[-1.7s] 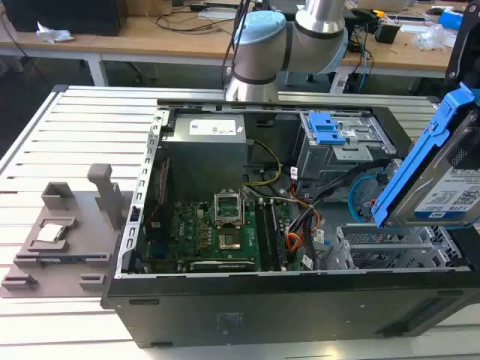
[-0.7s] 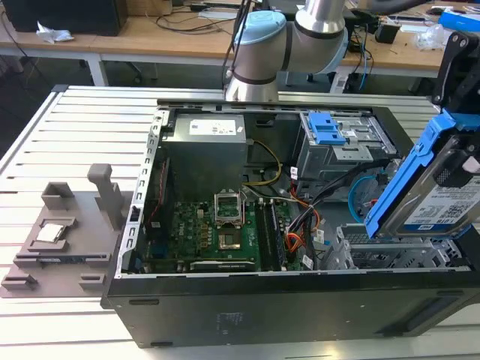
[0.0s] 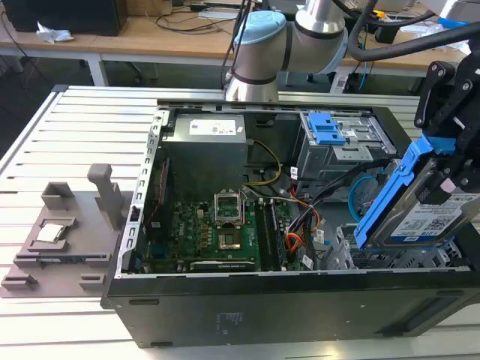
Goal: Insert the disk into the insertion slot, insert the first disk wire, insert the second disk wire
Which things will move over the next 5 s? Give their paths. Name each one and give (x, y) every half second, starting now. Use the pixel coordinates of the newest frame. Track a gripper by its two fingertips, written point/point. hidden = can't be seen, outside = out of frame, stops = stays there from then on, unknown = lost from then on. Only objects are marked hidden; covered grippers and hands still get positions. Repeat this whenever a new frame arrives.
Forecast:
hard disk in blue caddy: (431, 200) (421, 194) (414, 193) (411, 197) (407, 202) (403, 207) (399, 212) (395, 217) (392, 224) (388, 232) (384, 240)
gripper: (413, 176)/(425, 196) (402, 166)/(413, 185) (397, 170)/(407, 189) (395, 174)/(405, 193) (389, 184)/(398, 203) (384, 191)/(393, 210) (381, 195)/(390, 214) (380, 198)/(388, 216) (379, 195)/(390, 219) (380, 199)/(387, 215) (383, 207)/(384, 207)

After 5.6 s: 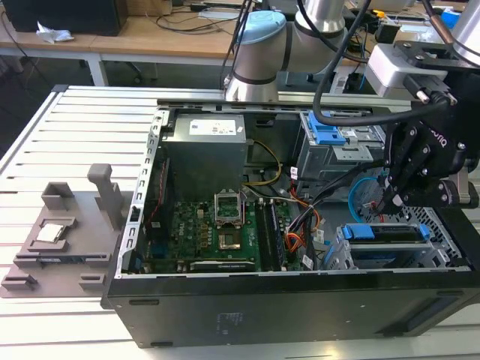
gripper: (383, 207)/(383, 208) (390, 207)/(390, 208) (392, 213)/(392, 213) (401, 215)/(402, 215) (402, 215)/(402, 215) (402, 215)/(402, 215) (384, 215)/(385, 215) (383, 215)/(383, 215) (378, 204)/(386, 222) (376, 195)/(383, 212) (378, 196)/(386, 213)

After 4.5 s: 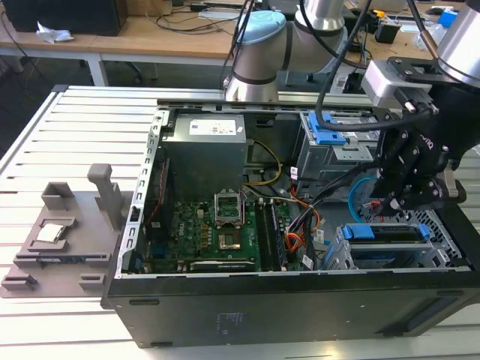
red and black power cable: (377, 210) (377, 210) (378, 211) (380, 212) (382, 213) (384, 214) (385, 215) stops
gripper: (376, 195)/(383, 212) (378, 196)/(386, 213) (381, 202)/(383, 206) (383, 206)/(385, 210) (392, 214)/(394, 218) (392, 216)/(394, 220) (393, 217)/(394, 221) (393, 217)/(395, 221) (393, 218)/(395, 222) stops

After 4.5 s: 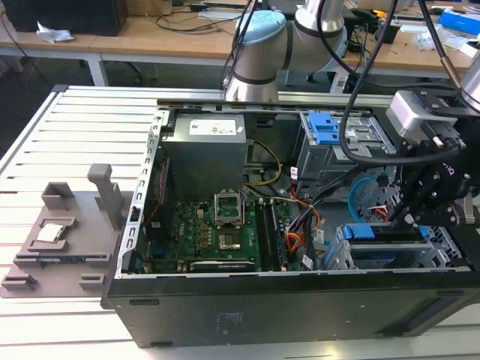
gripper: (394, 220)/(396, 224) (394, 222)/(396, 226) (394, 222)/(396, 226) (403, 207)/(407, 216) (409, 191)/(414, 199) (415, 186)/(415, 186) (415, 186)/(415, 186) (415, 186)/(415, 186) (411, 179)/(418, 192) (401, 177)/(408, 189) (383, 165)/(390, 177)

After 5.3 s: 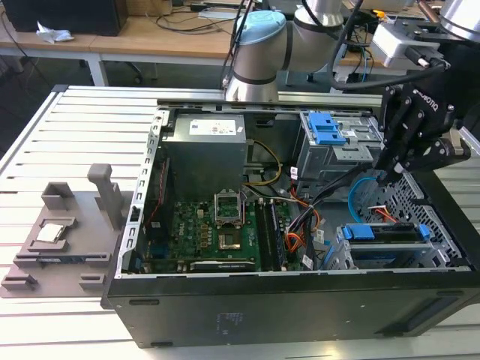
blue SATA data cable: (359, 193) (359, 193) (360, 193) (361, 192) (361, 194) (364, 200) (366, 205) stops
gripper: (379, 167)/(386, 178) (377, 172)/(385, 183) (376, 174)/(385, 185) (379, 178)/(382, 182) (380, 179)/(382, 182) (387, 193)/(390, 197) (392, 207)/(396, 211) (391, 208)/(393, 212) (389, 215)/(392, 219) (389, 218)/(392, 222) (388, 221)/(391, 225)

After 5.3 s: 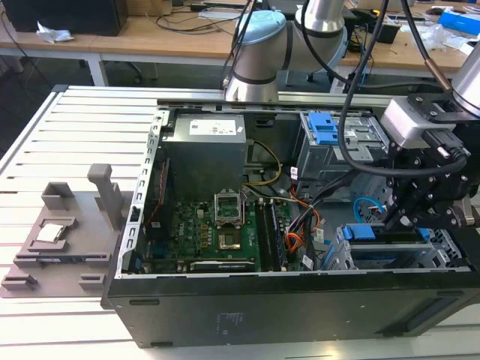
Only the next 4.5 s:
gripper: (388, 222)/(390, 226) (387, 223)/(389, 227) (388, 222)/(390, 226) (388, 222)/(390, 226) (386, 224)/(389, 228) (385, 221)/(390, 230) (394, 209)/(399, 218) (403, 195)/(408, 202) (409, 190)/(409, 190) (409, 190)/(410, 190)

